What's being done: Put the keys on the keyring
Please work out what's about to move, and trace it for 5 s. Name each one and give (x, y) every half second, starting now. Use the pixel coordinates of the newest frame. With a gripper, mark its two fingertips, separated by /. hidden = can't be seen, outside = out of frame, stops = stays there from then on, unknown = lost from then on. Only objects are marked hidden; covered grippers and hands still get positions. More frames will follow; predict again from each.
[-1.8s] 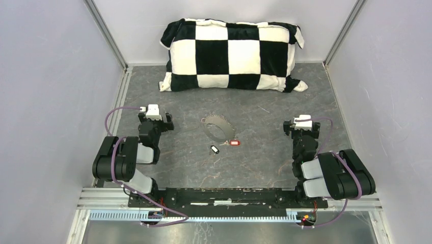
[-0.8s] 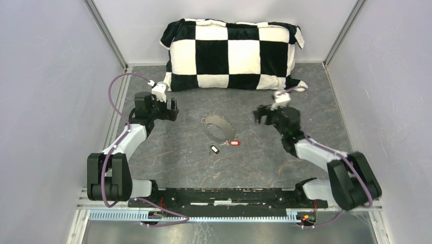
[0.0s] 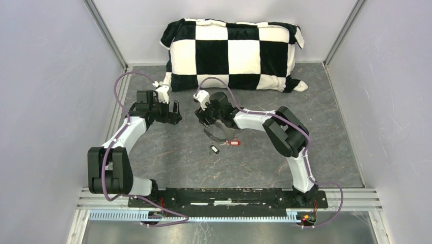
grey metal plate with keyrings: (219, 128) (219, 129) (216, 126) (212, 123) (193, 130) (192, 137) (190, 145) (191, 153) (191, 154) stops
robot's left gripper: (166, 114)/(181, 117) (165, 113)/(180, 116) (166, 113)/(181, 116) (175, 116)/(186, 124) (177, 111)/(185, 126) (181, 119)/(185, 131) (182, 127)/(184, 142) (182, 134)/(183, 142) (183, 139)/(183, 144) stops
robot's right gripper: (200, 120)/(207, 112) (203, 119)/(205, 116) (201, 114)/(201, 114) (199, 111)/(199, 111) (196, 115)/(196, 115) (191, 123)/(191, 123) (187, 131)/(187, 131) (186, 137)/(186, 137) (183, 137)/(183, 137) stops

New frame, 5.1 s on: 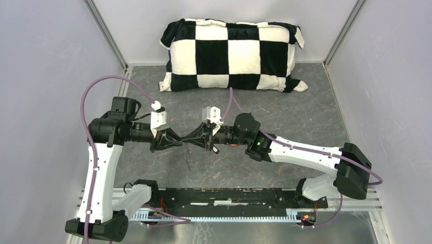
grey metal plate with keyrings: (187, 154) (190, 154) (192, 154) (191, 152) (189, 149) (191, 152) (193, 158) (194, 156) (197, 152) stops
robot's left gripper: (182, 140)/(182, 144) (183, 144)/(183, 144) (185, 145)/(185, 145) (188, 140)/(188, 140) (187, 142)/(187, 142) (188, 145)/(188, 145) (189, 146)/(189, 146) (189, 143)/(189, 146) (187, 136)/(187, 147) (187, 134)/(187, 144) (187, 141)/(187, 144)
robot's right gripper: (181, 139)/(181, 139) (181, 144)/(181, 137) (198, 149)/(198, 134) (200, 148)/(200, 138) (198, 148)/(198, 140) (190, 151)/(190, 144) (190, 147)/(190, 144) (189, 143)/(189, 143) (194, 142)/(194, 142) stops

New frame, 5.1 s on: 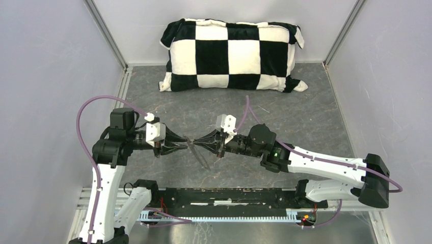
grey metal plate with keyrings: (197, 153) (194, 152) (193, 153) (195, 152) (191, 155) (192, 154) (189, 156) (187, 157) (187, 159) (189, 158) (193, 156)
robot's right gripper: (193, 141)/(193, 141) (188, 139)/(188, 139) (187, 140)/(187, 140) (186, 142)/(186, 142) (188, 142)/(188, 142) (188, 143)/(188, 143) (189, 147)/(190, 137) (189, 144)/(188, 135) (187, 149)/(186, 143) (185, 148)/(184, 146) (193, 144)/(193, 144)

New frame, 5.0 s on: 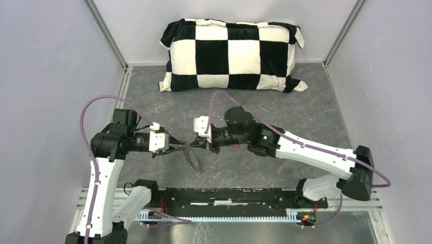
robot's right gripper: (191, 144)/(191, 144) (197, 141)/(197, 141) (195, 142)/(195, 142) (191, 145)/(191, 145) (191, 144)/(191, 144) (190, 142)/(190, 142) (191, 141)/(191, 141) (189, 143)/(189, 143) (188, 143)/(188, 135) (187, 142)/(186, 135) (188, 144)/(187, 141)

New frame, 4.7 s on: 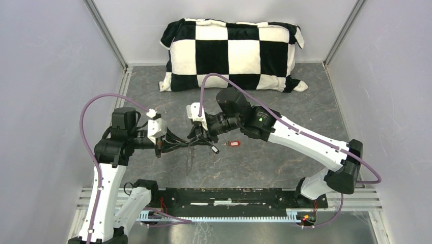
grey metal plate with keyrings: (190, 156) (192, 153) (194, 153) (200, 159) (203, 164) (199, 171) (197, 169) (194, 164) stops
robot's left gripper: (188, 144)/(188, 144) (188, 144)/(188, 144) (188, 137)/(188, 153) (190, 143)/(189, 154) (189, 146)/(188, 155) (189, 144)/(188, 157) (189, 147)/(188, 155) (190, 150)/(188, 159) (190, 151)/(189, 159) (189, 153)/(189, 154) (189, 151)/(189, 151)
robot's right gripper: (189, 144)/(188, 139) (187, 142)/(187, 142) (200, 146)/(200, 146) (203, 148)/(203, 148) (199, 157)/(199, 157) (197, 165)/(197, 165) (198, 161)/(198, 161) (195, 155)/(195, 155) (190, 151)/(190, 151) (188, 152)/(188, 152) (189, 150)/(189, 147)

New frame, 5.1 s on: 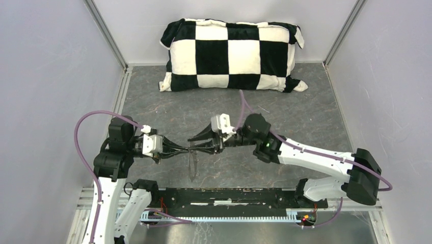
grey metal plate with keyrings: (192, 162) (191, 161) (191, 159) (194, 158) (196, 156) (196, 156) (193, 150) (194, 154) (195, 157) (192, 159) (189, 160)
robot's left gripper: (189, 150)/(189, 150) (189, 148)/(189, 148) (188, 148)/(188, 148) (188, 147)/(188, 147) (187, 141)/(188, 151) (189, 144)/(190, 151) (191, 145)/(191, 152) (191, 145)/(191, 152) (191, 148)/(191, 148) (190, 150)/(190, 150) (188, 151)/(188, 151)
robot's right gripper: (188, 147)/(188, 141) (186, 148)/(183, 140) (185, 148)/(184, 144) (186, 145)/(186, 145) (192, 146)/(192, 146) (196, 141)/(196, 141) (192, 140)/(192, 140) (189, 144)/(189, 144) (191, 146)/(191, 146) (192, 149)/(193, 142) (190, 155)/(190, 145)

